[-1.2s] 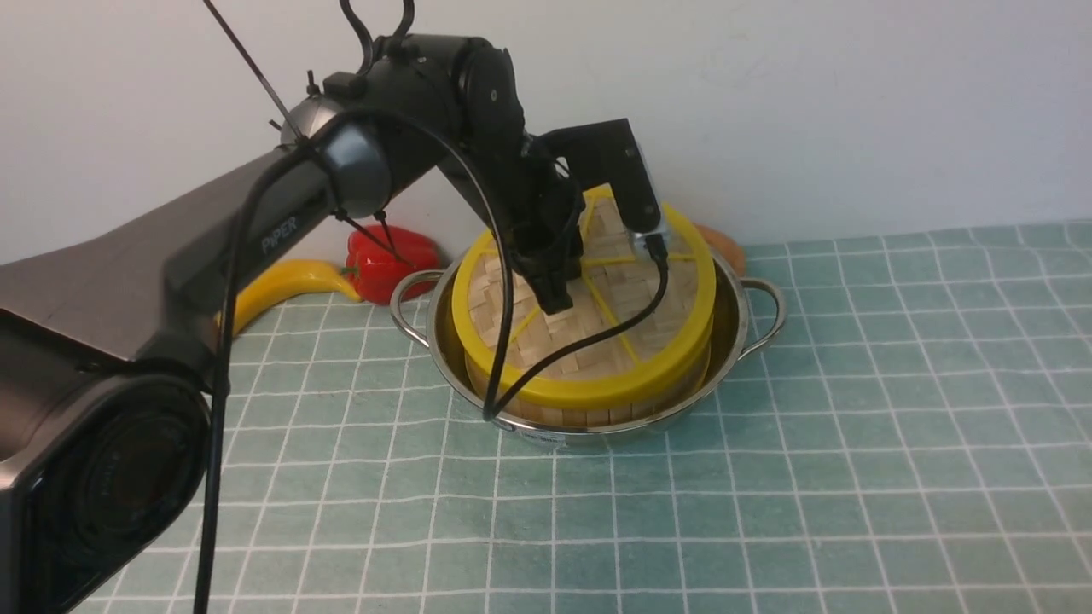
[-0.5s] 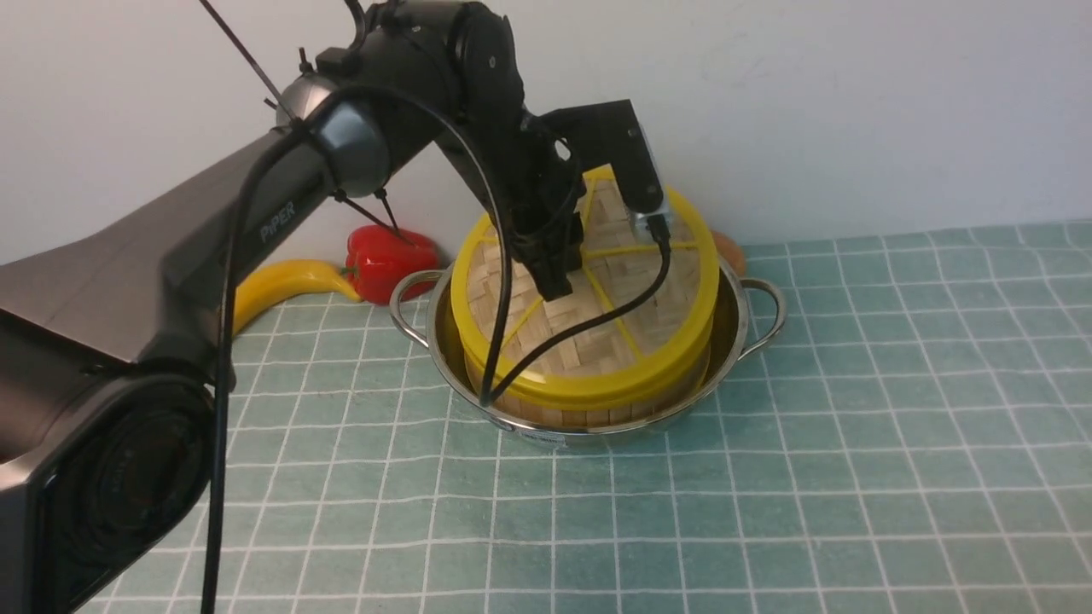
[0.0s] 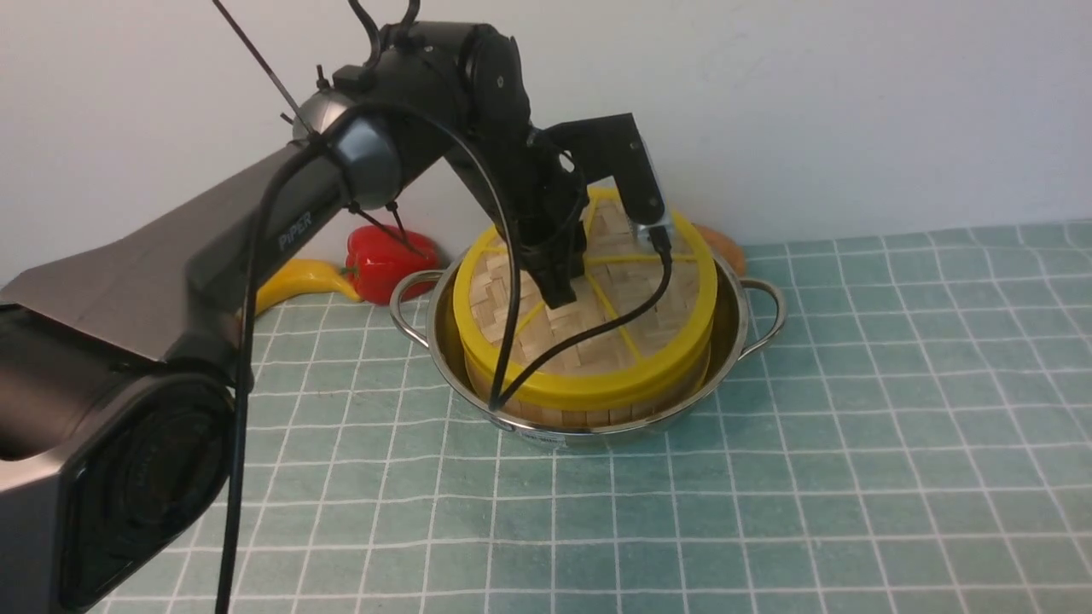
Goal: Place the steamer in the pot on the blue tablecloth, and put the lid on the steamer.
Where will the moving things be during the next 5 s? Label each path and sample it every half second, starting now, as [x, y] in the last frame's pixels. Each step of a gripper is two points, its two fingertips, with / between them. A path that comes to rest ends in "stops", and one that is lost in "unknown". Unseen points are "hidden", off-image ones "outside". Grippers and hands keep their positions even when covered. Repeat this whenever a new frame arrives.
robot's left gripper: [571, 258]/[575, 272] [572, 257]/[576, 271] [571, 243]/[581, 274] [503, 144]/[522, 179] outside outside [10, 180]/[22, 183] outside/[10, 606] outside outside outside

